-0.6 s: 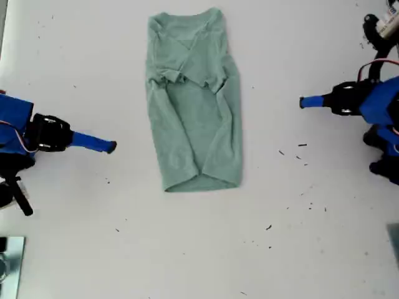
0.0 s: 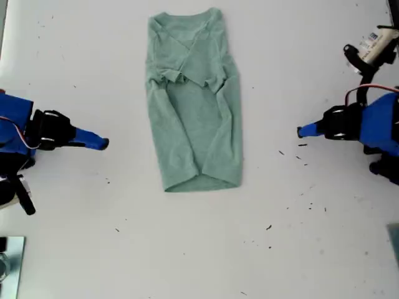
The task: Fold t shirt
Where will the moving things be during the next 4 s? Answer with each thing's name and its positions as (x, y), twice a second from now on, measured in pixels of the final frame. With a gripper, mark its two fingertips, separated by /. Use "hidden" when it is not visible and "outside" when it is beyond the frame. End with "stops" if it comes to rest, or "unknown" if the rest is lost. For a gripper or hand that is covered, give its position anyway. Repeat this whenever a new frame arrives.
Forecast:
green t-shirt: (194, 104) (194, 104) (194, 104) (193, 101) (187, 104) (183, 85) (183, 71) (186, 67) (186, 67)
robot's left gripper: (109, 148)/(109, 148) (107, 153)/(107, 153) (164, 182)/(143, 175) (173, 180)/(172, 180) (150, 152)/(150, 152) (167, 101)/(167, 101) (152, 26)/(138, 30) (107, 40)/(97, 46) (112, 133)/(108, 135)
robot's right gripper: (304, 134)/(303, 133) (287, 126)/(285, 126) (238, 150)/(215, 162) (233, 159)/(232, 160) (229, 147)/(228, 148) (214, 89)/(213, 89) (224, 20)/(207, 22) (302, 2)/(286, 0) (311, 116)/(301, 114)

